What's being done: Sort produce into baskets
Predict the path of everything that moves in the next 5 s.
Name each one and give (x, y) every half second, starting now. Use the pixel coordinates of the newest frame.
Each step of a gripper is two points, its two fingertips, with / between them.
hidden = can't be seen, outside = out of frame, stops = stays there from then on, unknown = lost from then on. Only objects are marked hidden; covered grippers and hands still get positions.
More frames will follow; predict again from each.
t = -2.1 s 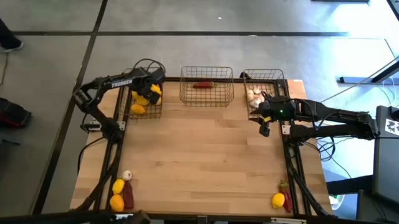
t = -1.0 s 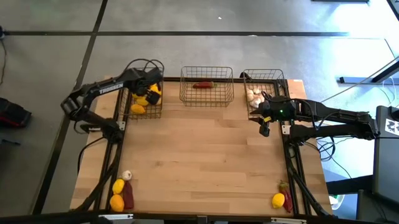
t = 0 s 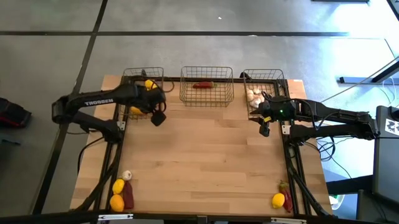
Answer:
robot's left gripper: (152, 108)/(159, 116) (155, 118)/(161, 127) (157, 131)/(162, 141) (153, 145)/(157, 155) (148, 152)/(152, 163) (142, 160)/(146, 172) (136, 164)/(139, 176) (130, 168)/(132, 180) (125, 168)/(128, 180) (125, 169)/(127, 176) (130, 170)/(132, 176)

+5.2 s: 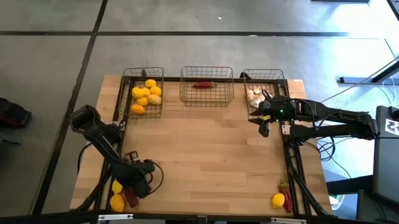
white garlic bulb: hidden hidden hidden (209, 140) (212, 138) (215, 137) (221, 132) (231, 121) (243, 105) (256, 89) (260, 88)
robot's left gripper: (138, 169)/(140, 175) (167, 166)/(168, 172) (196, 149)/(196, 155) (212, 134)/(213, 140) (216, 132)/(218, 138) (216, 133)/(218, 139) (216, 132)/(218, 140) (212, 134)/(214, 146) stops
robot's right gripper: (249, 120)/(250, 115) (246, 122)/(248, 112) (241, 127)/(241, 118) (230, 141)/(229, 131) (217, 145)/(217, 134) (216, 141)/(216, 140) (216, 140)/(216, 139) (226, 129)/(226, 128) (245, 103)/(245, 102) (258, 93)/(259, 92) (262, 95)/(262, 94)

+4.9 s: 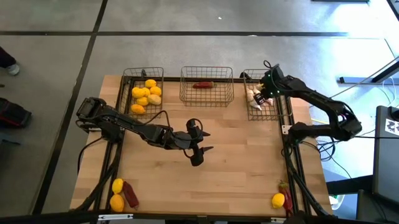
robot's left gripper: (210, 136)/(213, 147) (210, 135)/(213, 147) (210, 135)/(213, 147) (208, 138)/(210, 150) (182, 157)/(183, 168) (163, 174)/(163, 186) (151, 178)/(149, 190) (137, 188)/(132, 200) (135, 193)/(129, 204) (148, 184)/(144, 196) (146, 184)/(143, 196)
robot's right gripper: (261, 94)/(262, 93) (262, 97)/(263, 97) (261, 99)/(265, 97) (257, 93)/(262, 90) (244, 103)/(246, 98) (240, 109)/(241, 104) stops

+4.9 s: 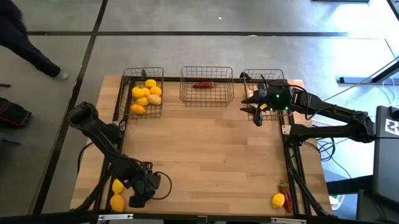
dark red pepper: hidden hidden hidden hidden (179, 167) (198, 151) (206, 131) (208, 131) (211, 131) (213, 131) (212, 126)
robot's left gripper: (149, 183)/(146, 195) (147, 184)/(142, 196) (148, 183)/(141, 192) (153, 181)/(150, 187) (176, 166)/(176, 170) (199, 149)/(199, 154) (207, 129)/(208, 134) (209, 122)/(210, 127) (214, 126)/(216, 130) (215, 127)/(217, 132) (213, 122)/(215, 126)
robot's right gripper: (240, 109)/(241, 103) (241, 110)/(242, 104) (242, 110)/(243, 104) (242, 110)/(243, 104) (241, 115)/(241, 110) (237, 119)/(236, 108) (228, 130)/(225, 119) (221, 131)/(218, 121) (221, 137)/(218, 126) (221, 140)/(218, 130) (221, 142)/(218, 132)

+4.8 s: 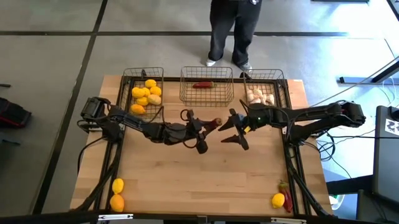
dark red pepper: (212, 126) (212, 126) (212, 128) (212, 130) (212, 130) (215, 119) (222, 93) (219, 88) (215, 88) (210, 89) (206, 91)
robot's left gripper: (214, 123)/(216, 127) (214, 124)/(215, 128) (214, 127)/(215, 132) (214, 127)/(215, 132) (214, 128)/(216, 133) (206, 127)/(208, 136) (202, 133)/(203, 141) stops
robot's right gripper: (221, 142)/(218, 132) (220, 140)/(217, 130) (220, 139)/(218, 128) (215, 136)/(213, 125) (213, 131)/(212, 128) (213, 123)/(213, 119) (220, 89)/(222, 85) (216, 82)/(217, 78) (213, 90)/(214, 87) (212, 91)/(214, 85) (212, 89)/(215, 80)

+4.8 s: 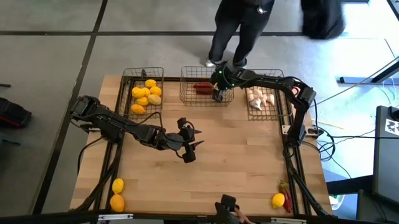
robot's left gripper: (202, 133)/(204, 141) (202, 132)/(204, 140) (202, 132)/(204, 141) (201, 133)/(203, 141) (201, 132)/(203, 141) (201, 133)/(203, 141) (201, 133)/(203, 141) (201, 132)/(203, 141) (203, 131)/(205, 139) (191, 115)/(195, 126) (172, 99)/(179, 107)
robot's right gripper: (212, 92)/(215, 84) (211, 87)/(214, 78) (209, 91)/(212, 81) (213, 99)/(215, 89) (221, 114)/(222, 103) (225, 126)/(226, 115) (227, 137)/(226, 126) (220, 138)/(221, 128) stops

